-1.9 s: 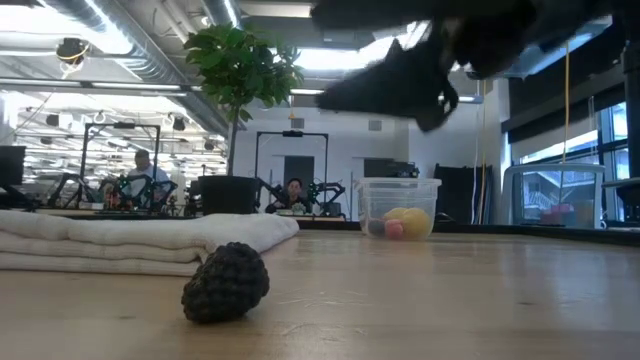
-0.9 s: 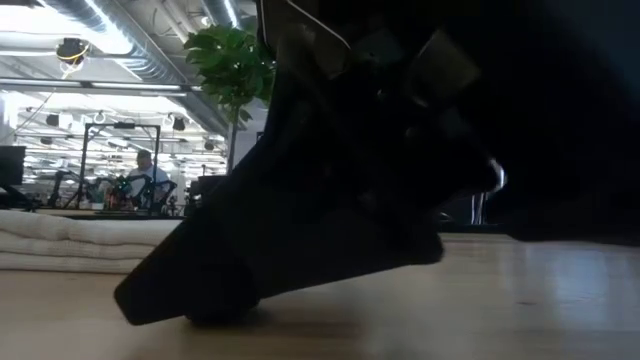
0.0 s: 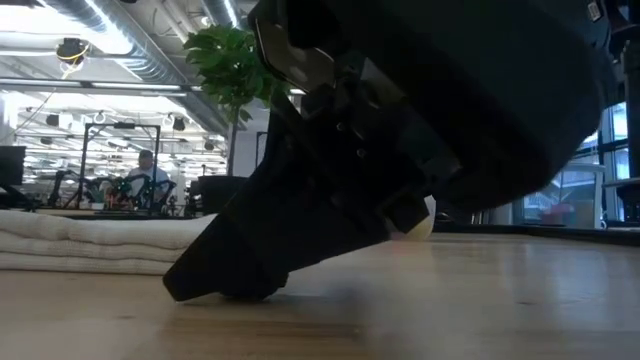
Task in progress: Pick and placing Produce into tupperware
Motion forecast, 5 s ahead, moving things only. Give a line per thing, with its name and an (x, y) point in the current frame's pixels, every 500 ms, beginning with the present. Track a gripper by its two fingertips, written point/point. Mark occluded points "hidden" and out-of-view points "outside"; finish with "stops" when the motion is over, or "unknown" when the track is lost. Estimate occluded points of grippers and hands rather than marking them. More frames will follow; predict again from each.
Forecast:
blackberry: (250, 270) (337, 116) (404, 106) (398, 187) (392, 212) hidden hidden hidden hidden hidden hidden
robot's left gripper: outside outside outside outside outside outside (57, 22)/outside outside outside outside outside
robot's right gripper: (213, 346)/(226, 334) (296, 74)/(302, 85) (399, 113)/(407, 115) (389, 185)/(398, 185) (382, 188)/(396, 187) (382, 65)/(395, 80) (463, 10)/(469, 36) (450, 66)/(460, 92) (445, 60)/(454, 88) stops

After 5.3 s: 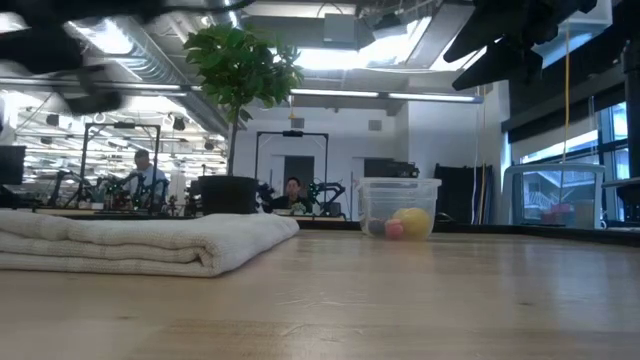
red strawberry: hidden hidden (380, 136) (394, 170) (396, 193) (398, 217) stops
robot's left gripper: outside (339, 68)/(340, 54) (382, 145)/(389, 138) (397, 173)/(404, 167) (389, 176)/(400, 168) (314, 77)/(308, 54) outside outside outside outside outside
robot's right gripper: (445, 61)/(454, 88) (438, 62)/(448, 89) (431, 71)/(442, 94) stops

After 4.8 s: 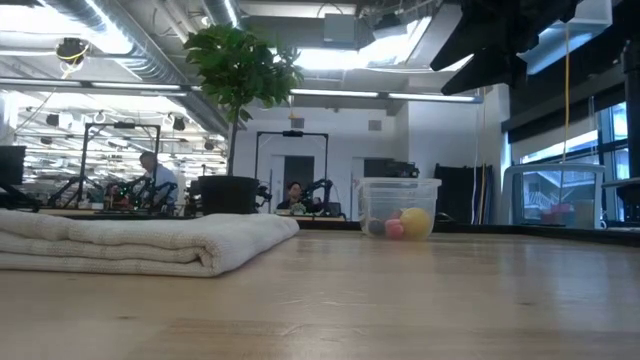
red raspberry: hidden hidden hidden hidden hidden (282, 102) (378, 104) (385, 156) (389, 190) (390, 191) (391, 217)
robot's left gripper: outside outside outside outside outside (347, 53)/(347, 53) (369, 78)/(369, 78) (386, 155)/(386, 155) (382, 175)/(382, 175) (385, 174)/(385, 174) (384, 171)/(389, 169)

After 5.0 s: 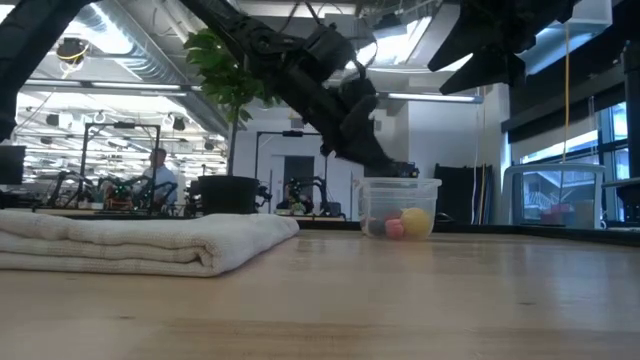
robot's left gripper: (383, 169)/(388, 166) (329, 28)/(329, 13) (41, 6)/outside outside outside outside outside outside outside outside outside
robot's right gripper: (429, 71)/(440, 93) (432, 68)/(442, 93) (433, 69)/(441, 93) (433, 69)/(441, 93) (432, 69)/(441, 93) (432, 70)/(441, 94) (420, 100)/(432, 117) (419, 108)/(430, 123) stops

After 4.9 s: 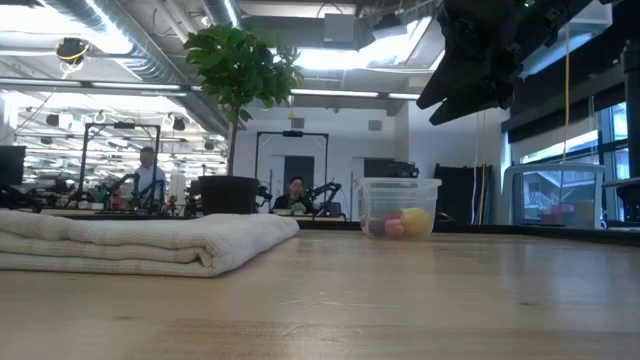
small dark berry: hidden hidden hidden hidden (395, 129) (391, 192) (381, 212) stops
robot's left gripper: outside outside outside (371, 30)/(375, 20) (398, 136)/(405, 132) (390, 184)/(398, 182) (386, 113)/(393, 103) (289, 7)/outside (205, 45)/(204, 29) (183, 81)/(183, 67) (181, 99)/(180, 85)
robot's right gripper: (418, 108)/(431, 124) (418, 108)/(431, 124) (400, 51)/(408, 78) outside outside/(429, 5) outside/(431, 8) outside/(433, 8) (428, 15)/(439, 29) (483, 28)/(489, 47) (493, 51)/(497, 70) (493, 64)/(496, 84)

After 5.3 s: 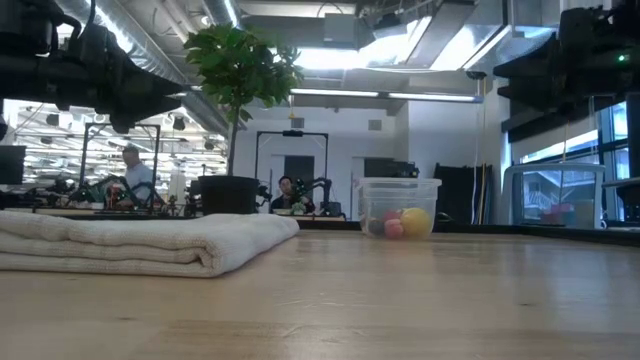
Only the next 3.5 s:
robot's right gripper: (492, 72)/(496, 91) (489, 96)/(493, 113) (489, 107)/(494, 118) stops

